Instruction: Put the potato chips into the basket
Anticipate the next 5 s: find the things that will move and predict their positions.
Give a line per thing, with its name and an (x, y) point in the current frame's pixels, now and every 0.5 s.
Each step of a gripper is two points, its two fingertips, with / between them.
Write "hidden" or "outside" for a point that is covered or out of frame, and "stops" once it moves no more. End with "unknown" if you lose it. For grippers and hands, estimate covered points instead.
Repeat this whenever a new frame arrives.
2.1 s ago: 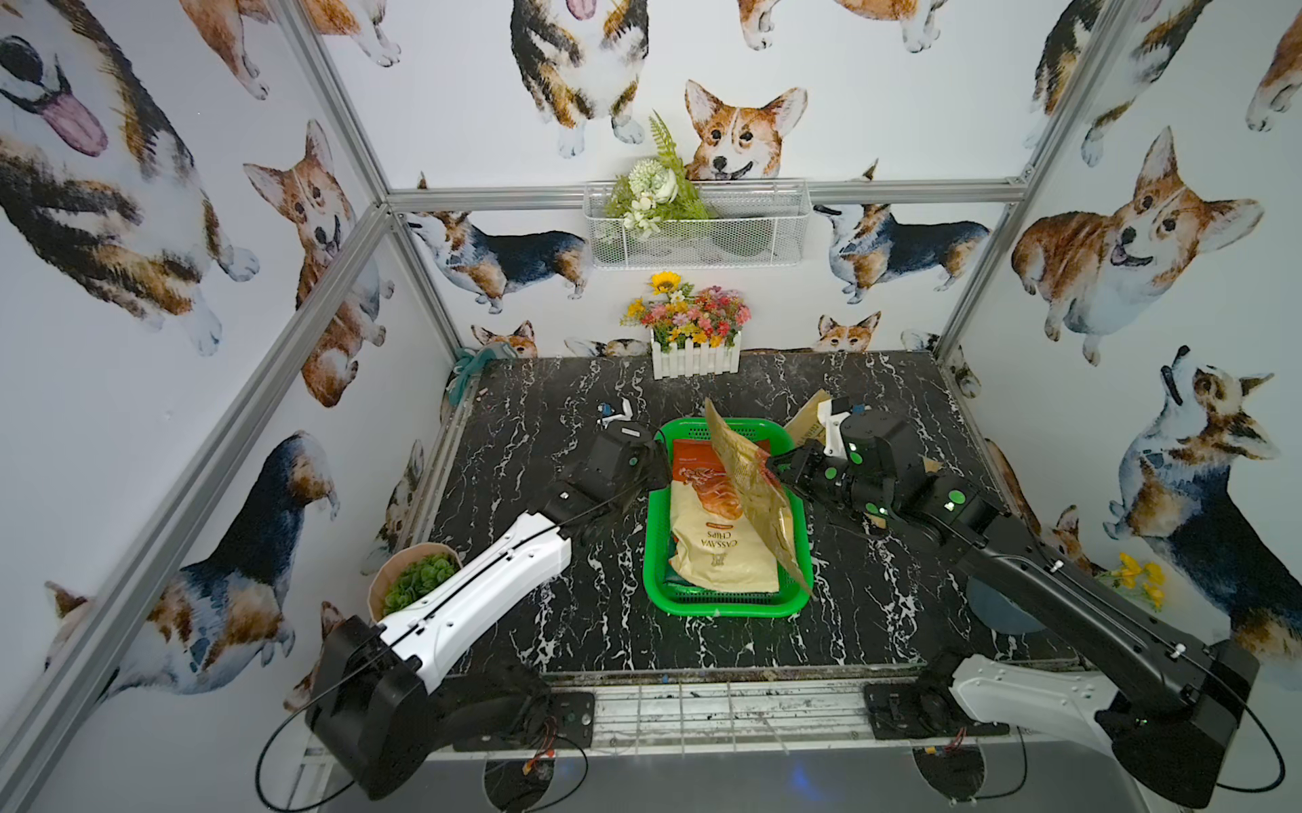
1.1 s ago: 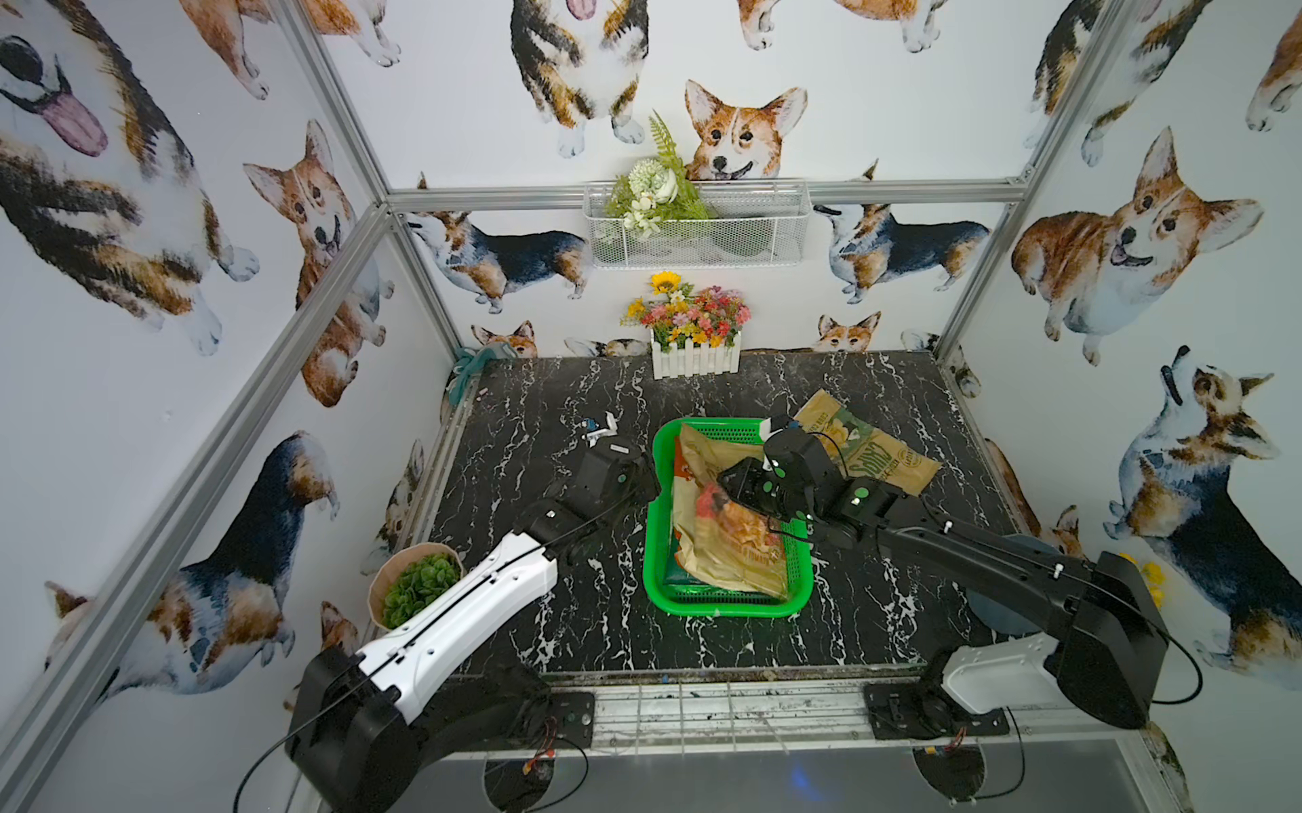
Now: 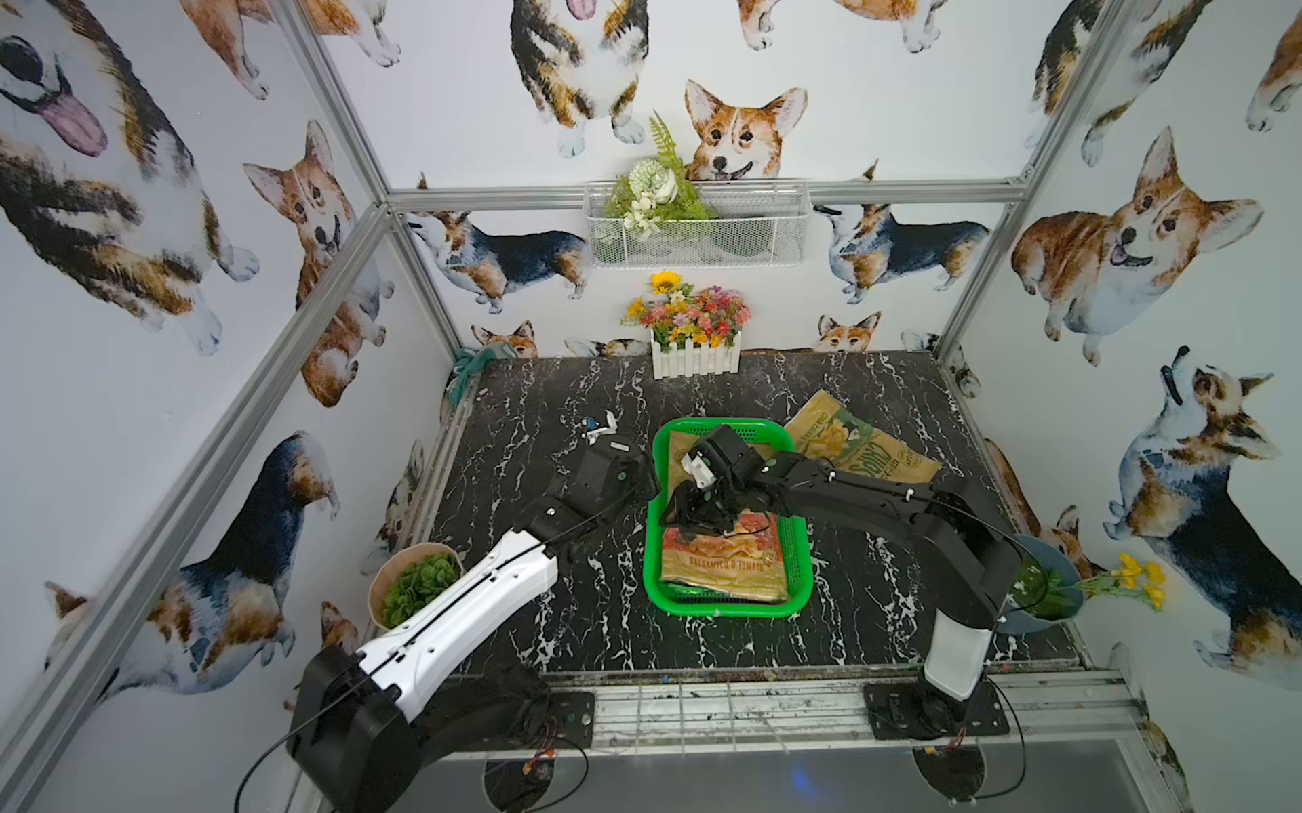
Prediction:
tan and green chips bag: (856, 453) (856, 453) (856, 453) (856, 453) (856, 453) (856, 453) (850, 437) (838, 412) (805, 399) (774, 408) (757, 419)
robot's left gripper: (619, 467)/(650, 458) (633, 476)/(663, 467) (665, 481)/(695, 475) (699, 478)/(729, 476) (700, 476)/(731, 474) (697, 478)/(728, 477) (695, 478)/(726, 477) (696, 475)/(727, 474) (692, 433)/(725, 436) (694, 413)/(726, 428) (699, 448)/(707, 452)
robot's right gripper: (662, 523)/(679, 529) (682, 513)/(701, 515) (777, 446)/(796, 454) (869, 477)/(886, 495) (876, 502)/(891, 522) (876, 508)/(890, 528) (888, 494)/(889, 495) (888, 379)/(888, 379) (840, 344)/(840, 344) (794, 373)/(794, 373) (782, 380)/(782, 380)

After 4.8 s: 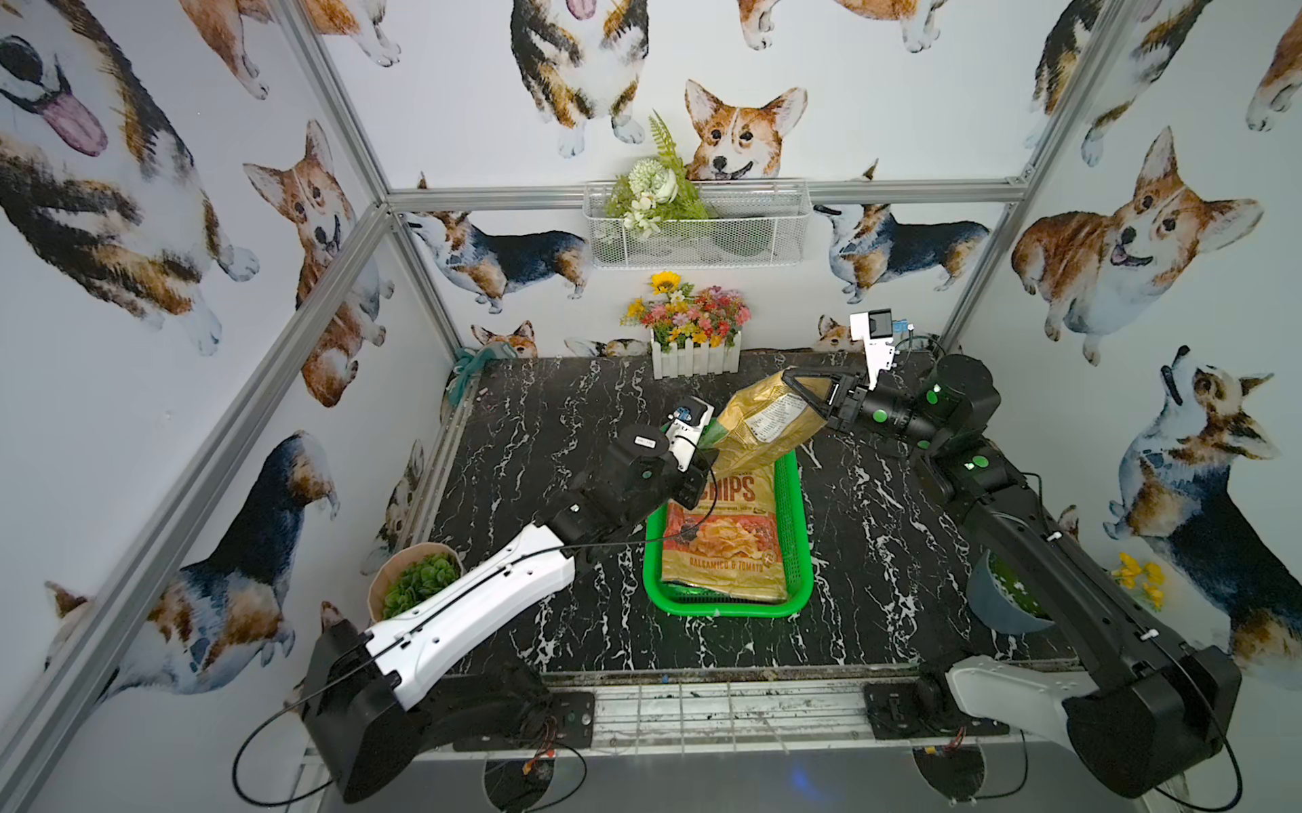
tan and green chips bag: (765, 421) (740, 417) (734, 439) (722, 532) (709, 556) (705, 537) (717, 521) (743, 517) stops
robot's left gripper: (697, 440)/(716, 452) (690, 460)/(691, 460) (677, 460)/(702, 472) (596, 435)/(627, 438) (578, 442)/(609, 437) (582, 444)/(613, 437) (579, 440)/(610, 433) (566, 443)/(597, 435) (564, 447)/(594, 438) (568, 444)/(598, 435) (583, 443)/(613, 435)
robot's right gripper: (785, 376)/(785, 376) (775, 372)/(775, 372) (764, 383)/(764, 383) (758, 425)/(757, 425) (737, 450)/(737, 450) (736, 431)/(736, 431) (697, 425)/(697, 425) (735, 419)/(744, 413) (763, 458)/(789, 453) (798, 472)/(828, 472) (780, 489)/(780, 489)

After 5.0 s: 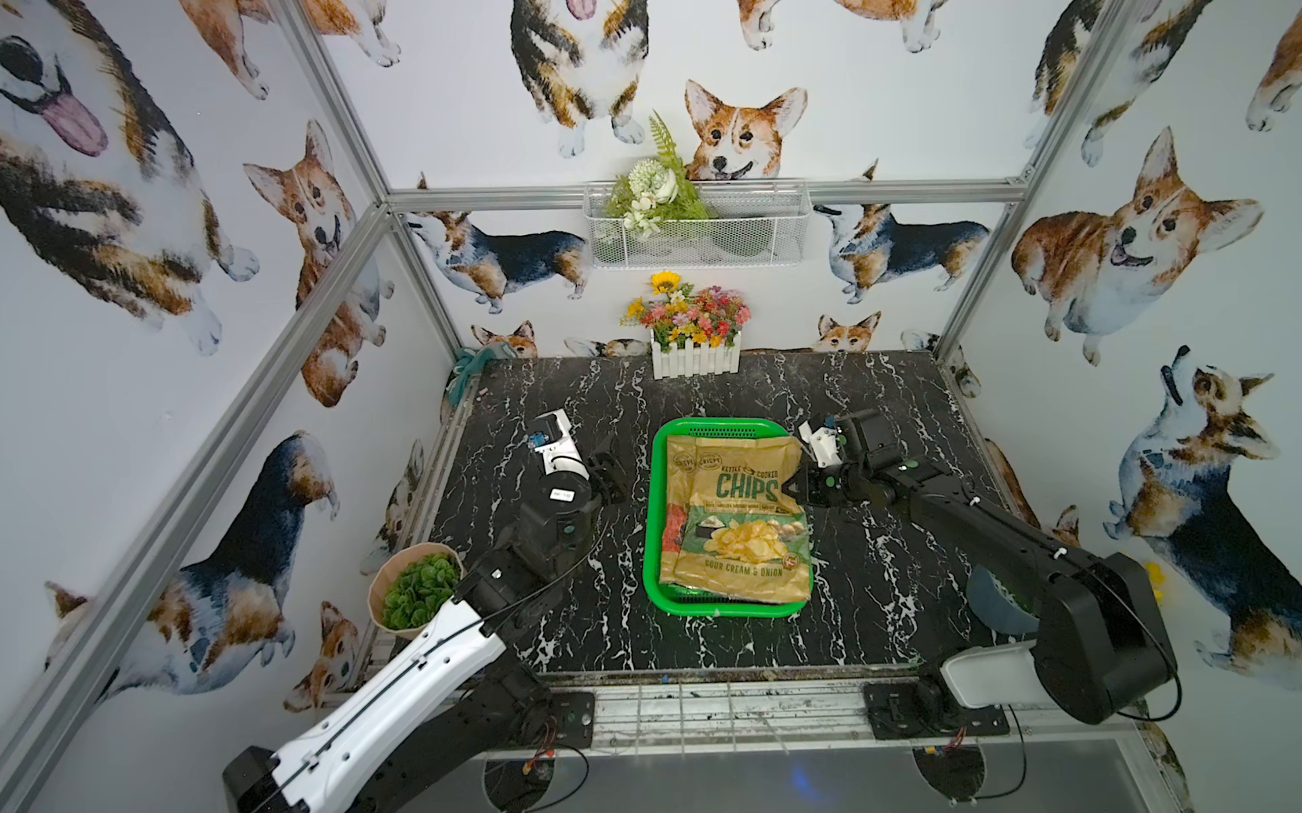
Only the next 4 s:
robot's left gripper: (583, 443)/(613, 435) (583, 445)/(612, 436) (582, 450)/(611, 440) (582, 450)/(611, 440) (543, 427)/(574, 414) (494, 465)/(529, 455) (513, 477)/(548, 472) (528, 479)/(564, 477) (533, 470)/(569, 468)
robot's right gripper: (782, 489)/(783, 489) (755, 478)/(758, 478) (747, 469)/(770, 466) (732, 493)/(757, 489) (809, 409)/(841, 413) (861, 447)/(896, 450) (869, 476)/(901, 476) (871, 468)/(909, 468) (869, 468)/(920, 471)

